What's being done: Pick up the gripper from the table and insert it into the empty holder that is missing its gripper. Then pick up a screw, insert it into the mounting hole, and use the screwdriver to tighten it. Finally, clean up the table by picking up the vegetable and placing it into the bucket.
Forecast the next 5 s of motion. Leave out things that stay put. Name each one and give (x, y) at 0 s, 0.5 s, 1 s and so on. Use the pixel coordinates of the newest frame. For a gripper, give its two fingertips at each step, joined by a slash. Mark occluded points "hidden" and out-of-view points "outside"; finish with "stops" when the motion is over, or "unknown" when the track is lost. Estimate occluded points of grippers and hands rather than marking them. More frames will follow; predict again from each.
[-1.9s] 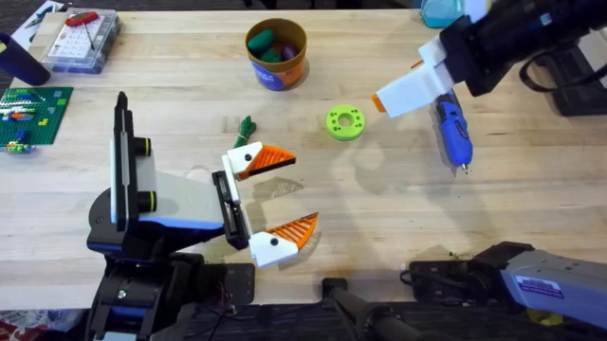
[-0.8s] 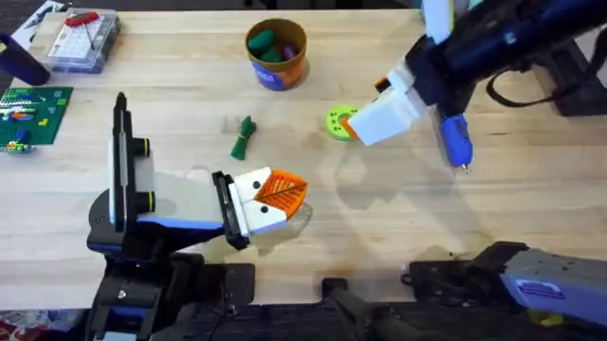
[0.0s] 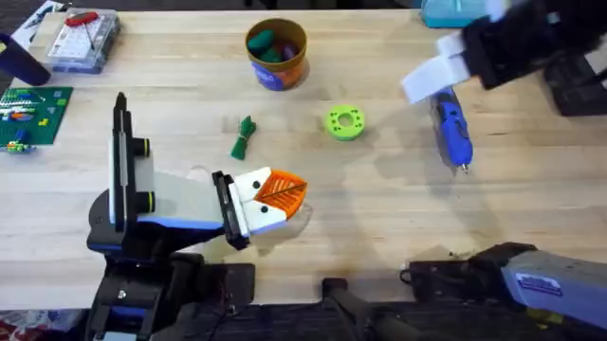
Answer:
blue electric screwdriver: (453, 128) (453, 128) (453, 128) (453, 128) (459, 104) (465, 79) (470, 55) hidden hidden hidden hidden
right gripper: (403, 94)/(443, 62) (439, 99)/(484, 81) (436, 111)/(489, 102) (417, 121)/(469, 113) (430, 94)/(474, 88) (442, 67)/(478, 63) (454, 40)/(483, 38) outside outside outside outside

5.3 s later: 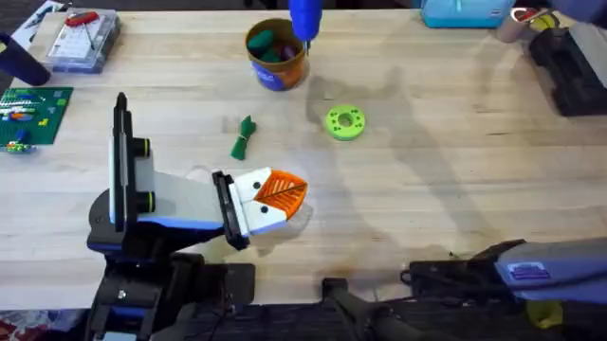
blue electric screwdriver: (305, 0) (312, 0) (304, 12) (283, 34) (269, 48) (253, 67) (248, 83) (245, 88) (241, 91) (237, 95) (236, 97)
right gripper: outside outside outside (268, 11)/(271, 0) (252, 37)/(246, 9) (238, 80)/(216, 32) (234, 113)/(213, 64) (230, 116)/(215, 69) (227, 117)/(218, 70) (225, 120)/(218, 72) (223, 120)/(218, 73)

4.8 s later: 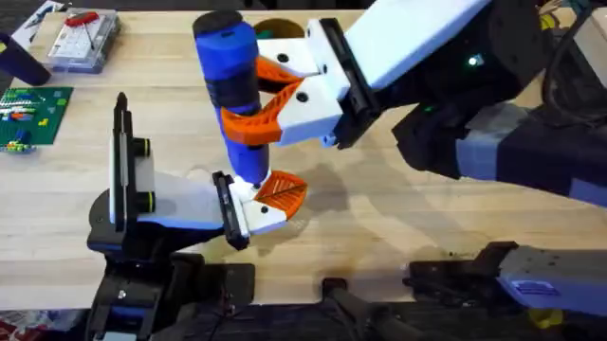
blue electric screwdriver: (236, 98) (236, 97) (237, 96) (236, 99) (235, 100) (237, 105) (237, 106) (237, 106) (236, 106) (237, 91) (239, 15)
right gripper: (223, 119)/(218, 73) (223, 120)/(218, 74) (223, 122)/(218, 74) (223, 124)/(218, 77) (222, 126)/(217, 79) (224, 131)/(219, 83) (225, 132)/(219, 83) (224, 131)/(219, 83) (223, 131)/(218, 83) (223, 112)/(218, 71) (223, 19)/(218, 12)

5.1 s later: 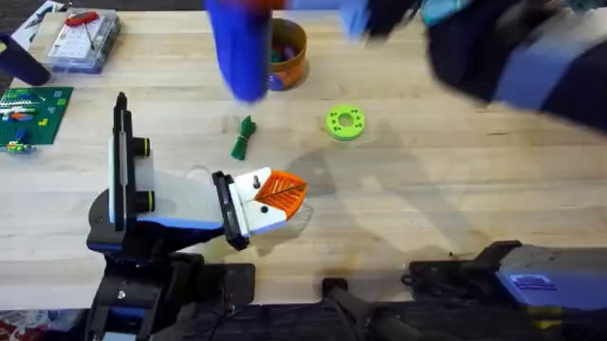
blue electric screwdriver: (239, 0) (258, 4) (376, 22) (448, 53) (438, 82) (430, 88) stops
small black screw: (256, 182) (256, 182) (255, 180) (254, 178) (251, 170) (242, 149) (225, 137) hidden hidden hidden hidden
left gripper: (306, 183)/(307, 186) (306, 183)/(307, 186) (305, 180)/(306, 182) (303, 176)/(304, 179) (300, 169)/(308, 186) (290, 151)/(317, 202) (272, 134)/(306, 171) (222, 107)/(273, 122) (200, 101)/(254, 107) (205, 122)/(258, 131) (221, 136)/(270, 147)
right gripper: (223, 0)/(218, 0) outside outside (421, 53)/(436, 37) (415, 98)/(423, 70) (409, 116)/(422, 68) (417, 76)/(432, 33) (429, 22)/(451, 6) (484, 55)/(505, 33) (483, 113)/(510, 100) (465, 135)/(496, 125)

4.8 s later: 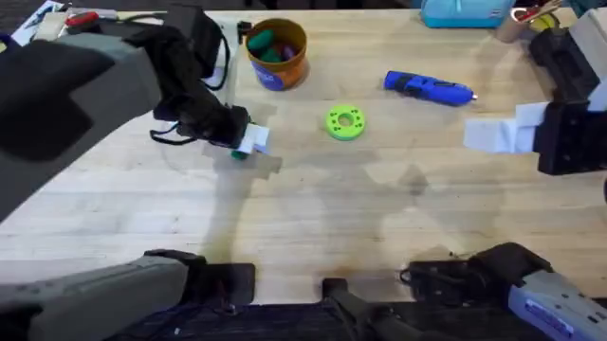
green toy vegetable bundle: (244, 138) (244, 138) (244, 138) (241, 114) (236, 23) (247, 31) (258, 40) (274, 46) stops
left gripper: (217, 138)/(268, 150) (224, 135)/(270, 145) (228, 139)/(262, 148) (237, 117)/(247, 120) (231, 22)/(245, 26) (239, 30)/(266, 36) (247, 38)/(287, 47) (234, 54)/(284, 65) (225, 99)/(273, 113) (224, 110)/(271, 124) (224, 110)/(271, 124)

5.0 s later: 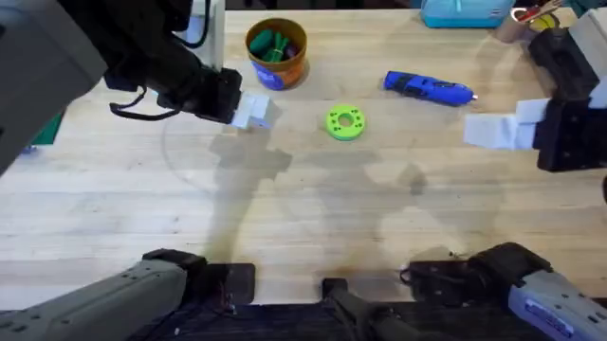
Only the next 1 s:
left gripper: (224, 110)/(271, 124) (212, 116)/(261, 125) (205, 113)/(256, 120)
right gripper: (464, 132)/(496, 121) (457, 127)/(495, 117) (453, 118)/(508, 113)

